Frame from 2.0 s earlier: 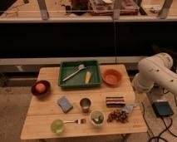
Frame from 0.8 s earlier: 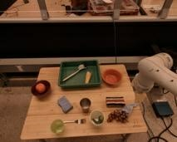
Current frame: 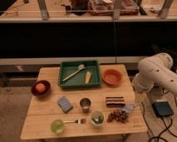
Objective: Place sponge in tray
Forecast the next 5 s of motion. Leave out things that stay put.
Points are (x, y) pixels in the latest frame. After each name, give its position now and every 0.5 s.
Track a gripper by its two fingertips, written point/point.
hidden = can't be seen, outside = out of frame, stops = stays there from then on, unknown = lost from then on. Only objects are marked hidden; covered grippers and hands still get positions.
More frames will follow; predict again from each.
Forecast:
robot's right gripper: (136, 101)/(132, 84) (136, 101)/(131, 85) (120, 103)/(114, 87) (104, 107)/(97, 91) (104, 107)/(97, 90) (87, 97)/(87, 82) (77, 98)/(80, 83) (73, 100)/(77, 86) (72, 100)/(77, 86) (68, 104)/(74, 89) (68, 107)/(73, 93)

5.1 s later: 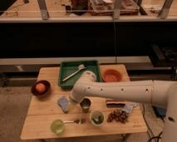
blue-gray sponge: (65, 104) (65, 104) (65, 104) (65, 104) (65, 104) (63, 102) (61, 95) (60, 85) (63, 76) (71, 74) (77, 75)
robot's right gripper: (68, 108)/(73, 93) (66, 109)/(71, 95) (65, 109)/(71, 96) (64, 111)/(69, 97) (66, 109)/(70, 100) (68, 103)/(68, 102) (65, 95)/(65, 94) (65, 82)/(66, 81) (68, 73)/(68, 72) (76, 73)/(76, 72) (80, 76)/(82, 71)

